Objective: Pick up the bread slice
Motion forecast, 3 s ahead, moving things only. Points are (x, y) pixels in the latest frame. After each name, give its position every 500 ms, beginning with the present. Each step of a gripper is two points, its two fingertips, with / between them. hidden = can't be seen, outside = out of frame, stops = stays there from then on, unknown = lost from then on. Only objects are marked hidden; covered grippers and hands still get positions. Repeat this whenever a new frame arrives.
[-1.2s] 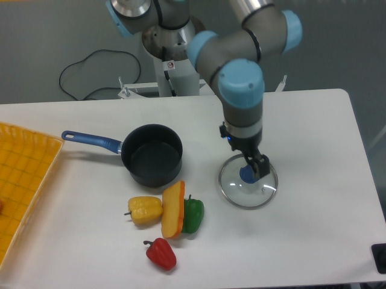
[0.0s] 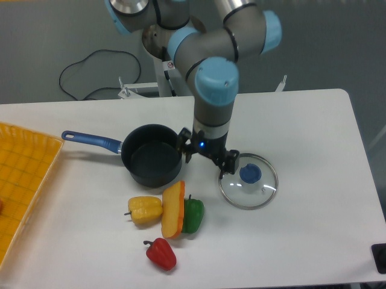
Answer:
orange-crusted bread slice: (173, 210) (173, 210) (173, 210) (173, 210) (173, 209) (172, 206) (174, 199)
gripper: (221, 174)/(190, 159) (203, 195)/(170, 188) (199, 200)/(169, 193) (195, 201)/(165, 194) (182, 199)/(173, 196) (178, 196)/(178, 196) (181, 181)/(181, 181)

